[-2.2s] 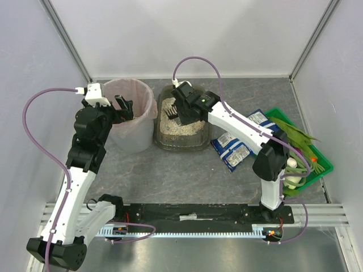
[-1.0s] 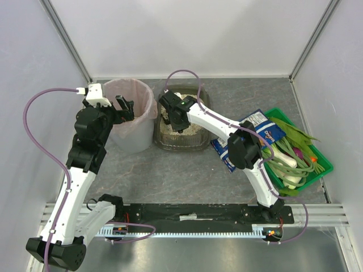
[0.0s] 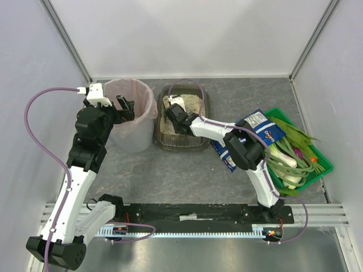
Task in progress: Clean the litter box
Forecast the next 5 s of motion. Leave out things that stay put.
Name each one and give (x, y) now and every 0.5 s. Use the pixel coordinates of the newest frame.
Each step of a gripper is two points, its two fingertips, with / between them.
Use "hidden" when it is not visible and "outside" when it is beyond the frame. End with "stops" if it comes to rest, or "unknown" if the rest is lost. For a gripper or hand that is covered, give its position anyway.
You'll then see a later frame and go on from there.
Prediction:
black slotted litter scoop: (172, 111) (176, 110) (181, 112) (181, 117) (182, 117) (183, 116) (185, 114) (186, 116) (184, 115) (186, 113) (190, 112)
beige litter clump: hidden hidden (179, 110) (180, 114) (180, 115) (181, 115) (184, 113) (185, 115) (183, 115) (185, 112) hidden
robot's left gripper: (112, 103)/(132, 101) (113, 103)/(133, 101) (114, 103)/(133, 101) (114, 89)/(134, 88) (113, 95)/(134, 94) (113, 96)/(134, 95) (103, 96)/(124, 93) (94, 98)/(116, 94) (88, 103)/(107, 95) (91, 102)/(105, 97) (97, 98)/(108, 95)
robot's right gripper: (179, 128)/(183, 127) (183, 127)/(187, 125) (191, 132)/(195, 131) (196, 137)/(200, 135) (193, 137)/(198, 135) (196, 137)/(201, 135) (197, 135)/(201, 134) (199, 136)/(203, 135) (193, 137)/(197, 135) (196, 135)/(200, 134) (199, 135)/(204, 134)

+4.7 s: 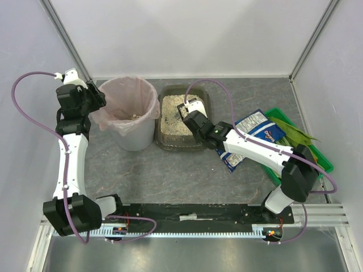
black slotted litter scoop: (188, 112) (192, 112) (193, 111) (191, 113) (190, 114) (193, 110) (177, 95) (154, 81) (147, 80) (145, 86) (145, 90)
beige litter clump: (187, 112) hidden hidden (187, 112) (187, 113) (190, 108) (172, 95) (147, 81) (141, 79) (141, 82) hidden
robot's left gripper: (94, 98)/(105, 94) (97, 98)/(112, 93) (91, 102)/(109, 95) (90, 102)/(108, 96) (93, 102)/(110, 96) (103, 100)/(120, 96) (114, 98)/(133, 97) (105, 101)/(125, 98) (103, 101)/(122, 97) (100, 101)/(120, 97) (97, 101)/(117, 97)
robot's right gripper: (198, 135)/(203, 133) (199, 136)/(203, 134) (201, 135)/(205, 133) (202, 134)/(207, 132) (203, 132)/(207, 130) (203, 133)/(207, 131) (192, 110)/(197, 107) (169, 108)/(173, 104) (165, 98)/(168, 94) (165, 99)/(166, 95) (165, 101)/(165, 99)

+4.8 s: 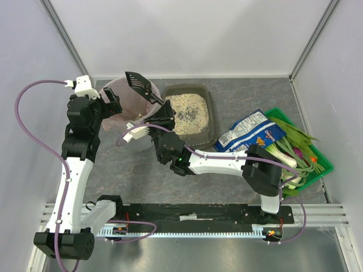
black slotted litter scoop: (145, 91) (145, 87) (185, 68) (197, 97) (195, 106) (196, 108) (193, 111) stops
robot's left gripper: (97, 101)/(117, 97) (97, 101)/(118, 97) (101, 100)/(121, 97) (123, 99)/(141, 100) (157, 86)/(172, 91) (172, 97)/(185, 102) (180, 104)/(181, 104) stops
robot's right gripper: (165, 102)/(165, 99) (167, 101)/(168, 98) (205, 88)/(210, 84) (212, 118)/(216, 116) (210, 125)/(214, 122) (212, 129)/(216, 125) (211, 130)/(214, 126) (214, 131)/(230, 114) (210, 134)/(222, 119) (206, 126)/(215, 114) (206, 122)/(209, 117)

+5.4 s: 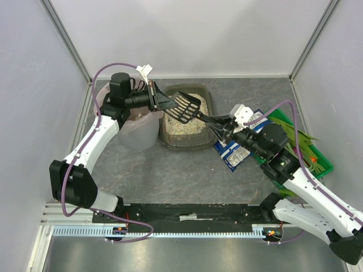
black slotted litter scoop: (189, 110) (201, 109) (210, 104) (199, 110) (187, 114) (182, 112) (180, 111) (177, 109) stops
robot's left gripper: (177, 105)/(178, 105) (171, 103)/(178, 103) (153, 90)/(164, 95) (135, 95)/(147, 93) (117, 93)/(130, 89) stops
robot's right gripper: (205, 123)/(209, 118) (214, 122)/(218, 118) (217, 112)/(222, 110) (201, 112)/(206, 110) (191, 118)/(196, 115) (186, 113)/(190, 111) (183, 111)/(187, 109) (184, 115)/(188, 114) (186, 121)/(190, 120) (183, 120)/(187, 119) (185, 124)/(189, 123)

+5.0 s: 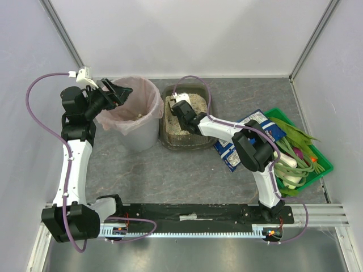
black slotted litter scoop: (175, 109) (177, 109) (179, 110) (184, 111) (190, 112) (191, 116) (193, 115) (193, 113) (192, 112) (192, 113) (191, 115)
robot's right gripper: (185, 124)/(188, 122) (186, 123)/(190, 121) (191, 127)/(195, 125) (198, 127)/(202, 126) (201, 131)/(205, 129) (200, 133)/(205, 131) (199, 134)/(204, 132) (199, 132)/(203, 130) (201, 132)/(206, 130) (199, 132)/(203, 130) (199, 135)/(203, 133)

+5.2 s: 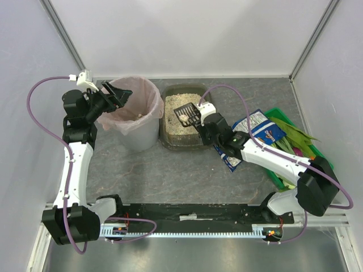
black slotted litter scoop: (191, 116) (196, 117) (195, 116) (202, 107) (201, 100) (182, 82) (153, 77) (139, 78) (131, 87) (133, 88) (139, 82)
beige litter clump: (184, 118) (191, 118) (191, 115) (197, 104) (194, 97) (175, 85) (149, 81) (136, 82) (131, 88) hidden hidden
robot's left gripper: (119, 95)/(131, 91) (119, 95)/(131, 91) (119, 95)/(131, 91) (108, 93)/(123, 90) (94, 96)/(111, 91) (88, 99)/(106, 92) (83, 102)/(99, 95) (89, 102)/(101, 96) stops
robot's right gripper: (199, 135)/(203, 133) (204, 135)/(209, 133) (203, 135)/(208, 133) (210, 127)/(214, 125) (207, 125)/(212, 122) (196, 105)/(200, 101) (171, 96)/(175, 92) (157, 95)/(159, 90) (149, 100)/(148, 97) (150, 105)/(149, 103) (158, 99)/(159, 96)

